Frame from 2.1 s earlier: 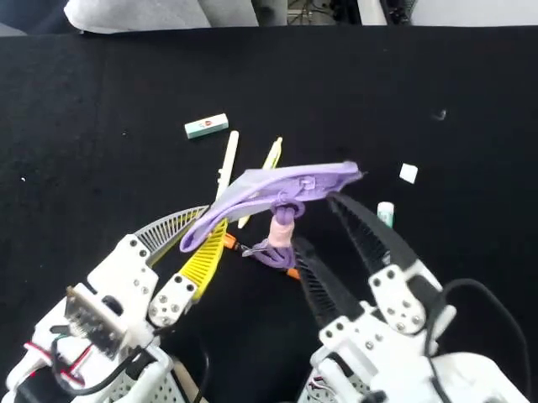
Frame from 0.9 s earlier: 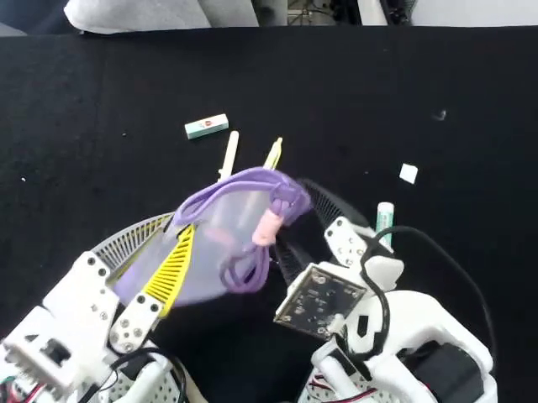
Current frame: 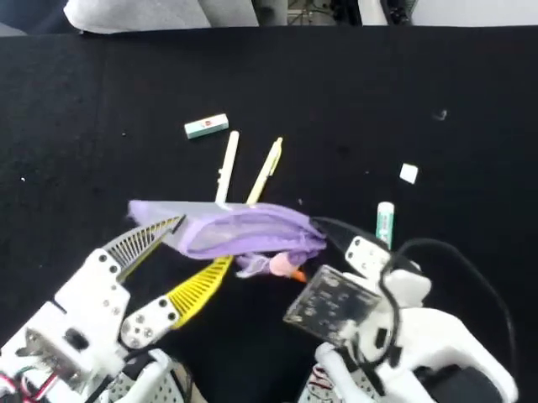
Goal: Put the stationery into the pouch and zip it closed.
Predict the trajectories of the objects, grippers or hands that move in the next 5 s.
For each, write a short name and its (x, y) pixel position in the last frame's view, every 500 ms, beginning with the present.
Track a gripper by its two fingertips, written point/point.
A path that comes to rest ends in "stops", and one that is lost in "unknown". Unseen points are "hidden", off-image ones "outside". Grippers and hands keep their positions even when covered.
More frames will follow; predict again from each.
purple mesh pouch: (231, 228) (225, 237) (219, 246) (214, 253) (208, 231) (197, 213) (173, 215) (172, 217) (168, 218) (174, 222) (179, 226)
left gripper: (185, 216)/(233, 255) (185, 224)/(226, 266) (185, 233)/(220, 277) (185, 240)/(214, 286) (186, 240)/(202, 268) (185, 238)/(190, 251) (174, 232)/(179, 241) (173, 234)/(178, 243) (171, 234)/(176, 243) (152, 234)/(177, 251) (134, 233)/(177, 258)
right gripper: (290, 256)/(310, 220) (278, 272)/(293, 239) (267, 288)/(277, 258) (257, 301)/(263, 274) (254, 288)/(260, 259) (252, 273)/(263, 240) (253, 250)/(281, 202) (237, 225)/(269, 173) (204, 225)/(221, 171) (206, 227)/(220, 188) (208, 229)/(219, 204)

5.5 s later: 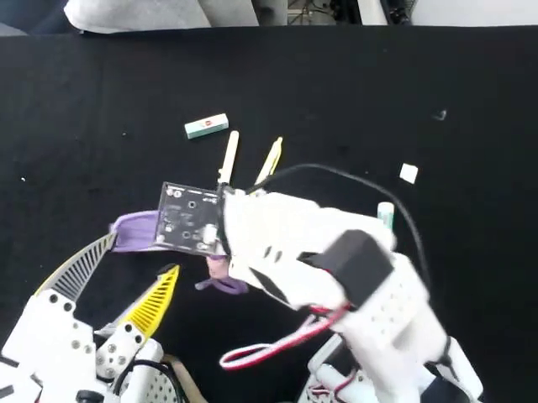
purple mesh pouch: (185, 230) (241, 164) (322, 160) (324, 160) (326, 160) (335, 160) (351, 159) (351, 159) (351, 159) (351, 159) (347, 160)
white pen: (224, 179) (224, 179) (224, 179) (224, 179) (224, 179) (224, 179) (224, 179) (223, 179) (218, 177) (214, 158) (198, 93)
left gripper: (116, 233)/(178, 265) (121, 222)/(178, 255) (156, 203)/(202, 233) (143, 200)/(197, 217) (151, 186)/(203, 196) (196, 188)/(239, 200) (207, 183)/(247, 193) (209, 183)/(244, 192) (211, 180)/(226, 184) (206, 162)/(221, 166) (192, 103)/(208, 104)
right gripper: (210, 231)/(218, 220) (267, 175)/(276, 166) (335, 165)/(345, 156) (340, 160)/(350, 152) (341, 160)/(351, 151) (352, 159)/(362, 150) (374, 157)/(384, 149) (374, 157)/(384, 149) (374, 157)/(384, 149) (374, 158)/(384, 149) (365, 161)/(376, 152)

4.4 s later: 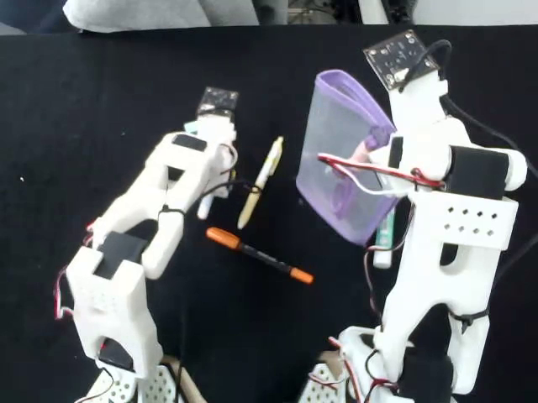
purple mesh pouch: (351, 159) (348, 160) (335, 162) (319, 165) (311, 168) (307, 169) (306, 168) (309, 165) stops
white pen: (216, 172) (202, 105) (188, 59) (196, 44) (219, 38) (241, 46) (254, 60) (257, 78) (281, 128) (297, 159) (299, 162)
left gripper: (208, 174)/(224, 178) (195, 115)/(211, 117) (183, 68)/(202, 65) (189, 47)/(212, 42) (212, 44)/(236, 37) (235, 53)/(257, 47) (249, 70)/(270, 69) (252, 85)/(273, 86) (255, 90)/(283, 94) (182, 82)/(216, 76) (130, 79)/(169, 72)
right gripper: (374, 157)/(384, 149) (368, 160)/(378, 152) (347, 165)/(357, 156) (324, 169)/(335, 161) (312, 175)/(322, 166) (304, 176)/(315, 168) (303, 175)/(314, 166) (308, 171)/(318, 163) (312, 169)/(322, 160) stops

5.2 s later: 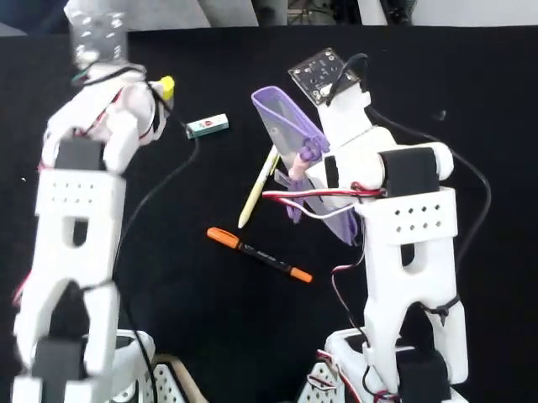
purple mesh pouch: (311, 166) (312, 168) (329, 167) (344, 165) (346, 165) (346, 165) (346, 165) (346, 165) (340, 166) (331, 167) (323, 167)
white pen: (300, 163) (303, 165) (314, 169) (323, 171) (325, 170) (325, 170) (325, 170) (325, 170) (322, 170) (316, 170) (312, 170)
green and white eraser: (206, 126) (206, 126) (206, 126) (211, 127) (218, 134) (224, 143) hidden hidden hidden hidden (227, 4)
left gripper: (128, 81)/(171, 78) (149, 82)/(183, 89) (177, 98)/(200, 118) (195, 114)/(209, 138) (203, 124)/(214, 149) (210, 134)/(221, 162) (201, 121)/(212, 144) (193, 108)/(202, 126) (196, 79)/(210, 90) (207, 39)/(230, 42) (215, 7)/(248, 5)
right gripper: (314, 170)/(324, 162) (315, 173)/(325, 164) (333, 170)/(343, 161) (349, 167)/(359, 159) (351, 167)/(361, 159) (351, 167)/(361, 159) (351, 167)/(361, 159) (351, 167)/(361, 159) (344, 168)/(354, 160) (332, 170)/(342, 162) (323, 172)/(333, 164)

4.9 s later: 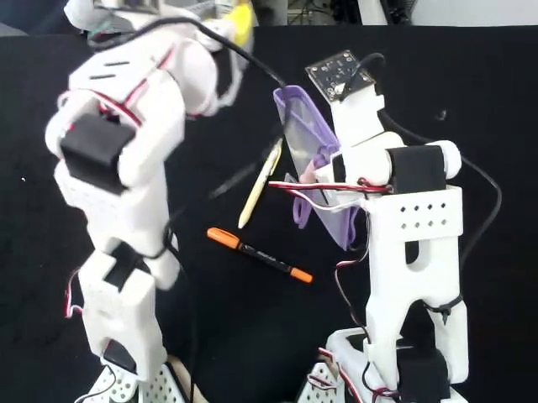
green and white eraser: (225, 5) (221, 10) (195, 30) (197, 34) (238, 13) (257, 27) (272, 55) (296, 82) (292, 89) (288, 90) hidden
left gripper: (215, 7)/(245, 3) (204, 17)/(243, 19) (177, 44)/(220, 48) (181, 50)/(221, 53) (223, 24)/(255, 26) (244, 37)/(273, 39) (260, 62)/(288, 65) (284, 88)/(310, 93) (281, 95)/(308, 100) (274, 101)/(304, 107) (247, 99)/(279, 100)

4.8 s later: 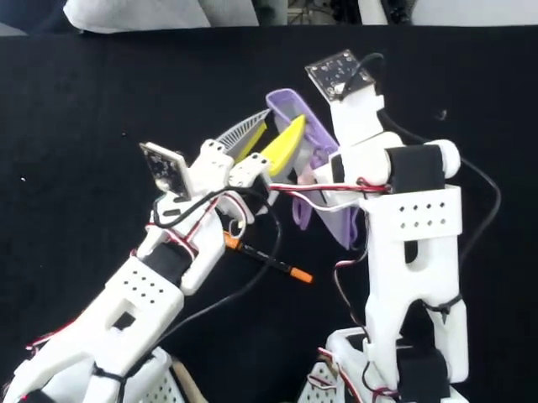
purple mesh pouch: (321, 168) (321, 168) (331, 166) (355, 164) (375, 165) (375, 165) (376, 164) (376, 160) stops
white pen: (311, 171) (311, 171) (318, 171) (337, 171) (357, 172) (357, 172) (358, 171) (358, 167) stops
yellow pen: hidden (261, 183) (261, 183) (263, 184) (268, 186) (273, 191) (274, 195) (274, 195) (277, 196) (281, 198) (282, 196)
orange and black marker: (260, 255) (253, 275) stops
left gripper: (271, 109)/(303, 116) (211, 83)/(243, 76) (185, 107)/(220, 105) (208, 141)/(243, 143) (238, 175)/(269, 179) (244, 179)/(275, 185) (247, 183)/(276, 191) (248, 183)/(274, 197) (256, 185)/(279, 203) (264, 188)/(284, 210) (273, 186)/(289, 203)
right gripper: (321, 172)/(331, 164) (321, 172)/(331, 164) (332, 166)/(343, 158) (357, 157)/(368, 149) (377, 157)/(388, 149) (378, 157)/(389, 149) (378, 154)/(389, 147) (379, 146)/(390, 139) stops

